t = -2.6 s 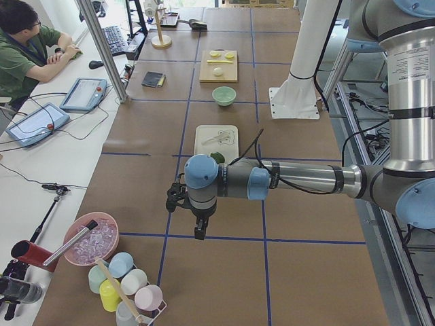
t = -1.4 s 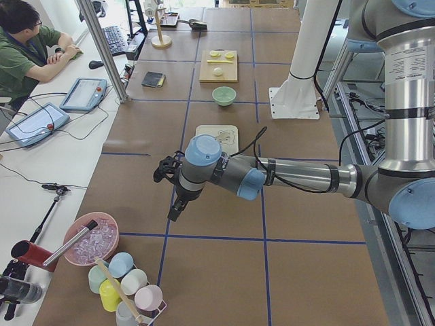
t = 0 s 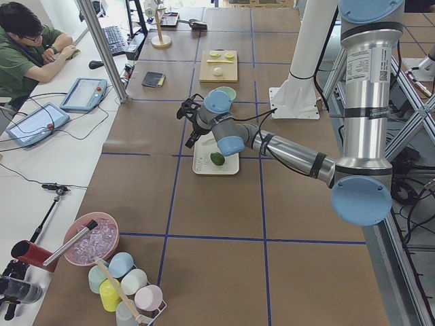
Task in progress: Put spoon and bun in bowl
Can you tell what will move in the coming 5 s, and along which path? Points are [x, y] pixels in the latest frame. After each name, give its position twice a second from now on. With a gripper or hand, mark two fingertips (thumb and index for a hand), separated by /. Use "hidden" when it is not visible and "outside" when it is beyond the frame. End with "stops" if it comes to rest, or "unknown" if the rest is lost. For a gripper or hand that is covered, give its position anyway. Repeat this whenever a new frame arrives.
white spoon: [216, 138] [216, 138] [216, 138] [216, 138] [216, 138] [216, 138] [216, 133] [215, 123] [217, 112] [219, 99] [220, 97]
hand with wristwatch on the left: [45, 59]/[50, 63] [47, 56]/[54, 60] [49, 54]/[57, 59] [51, 55]/[59, 60] [54, 56]/[61, 61] [55, 56]/[63, 62] [56, 56]/[63, 62] [56, 56]/[64, 62] [56, 56]/[64, 62] [56, 56]/[64, 62] [52, 59]/[60, 65]
robot's left gripper: [188, 145]/[199, 130] [202, 146]/[205, 131] [207, 135]/[206, 128] [211, 138]/[209, 131] [212, 143]/[209, 135] [212, 143]/[211, 137] [211, 140]/[210, 138] [210, 128]/[209, 126] [211, 106]/[209, 104] [215, 98]/[214, 96] [219, 99]/[215, 93]

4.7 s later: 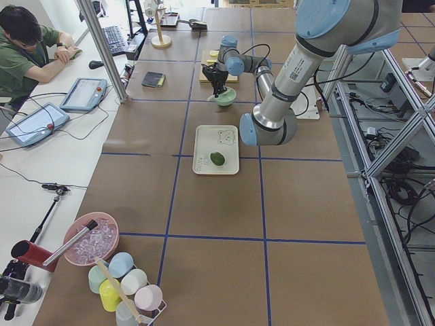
white bun: hidden hidden hidden hidden hidden [217, 71] [217, 71] [217, 71] [217, 71] [217, 71] [221, 82]
hand with wristwatch on the left: [56, 56]/[64, 62] [51, 60]/[58, 66] [45, 64]/[51, 71] [41, 67]/[47, 74] stops
robot's left gripper: [216, 97]/[215, 96] [220, 100]/[216, 92] [208, 102]/[211, 90] [172, 127]/[183, 116] [158, 187]/[172, 170] [178, 226]/[188, 204] stops
robot's right gripper: [214, 4]/outside [214, 4]/outside [211, 4]/outside [204, 11]/[202, 7] [203, 28]/[201, 23] [210, 48]/[208, 41] [218, 63]/[215, 55] [222, 71]/[218, 62] [222, 73]/[219, 66] [221, 72]/[220, 70] [220, 78]/[220, 77]

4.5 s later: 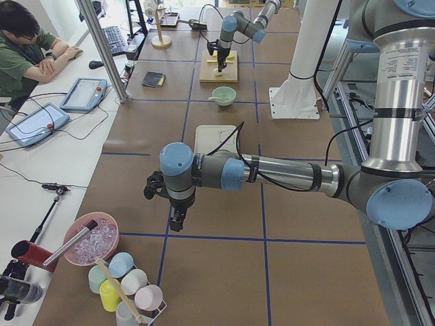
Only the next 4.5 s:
white bun: [217, 71] [221, 82] [224, 92] stops
robot's right gripper: [221, 72]/[220, 70] [220, 78]/[220, 77] [226, 89]/[226, 88] [221, 76]/[219, 68] [201, 36]/[198, 29] [207, 14]/[202, 7] [219, 11]/[217, 5] [224, 10]/[222, 4] [223, 12]/[220, 6] [218, 7]/[216, 1]

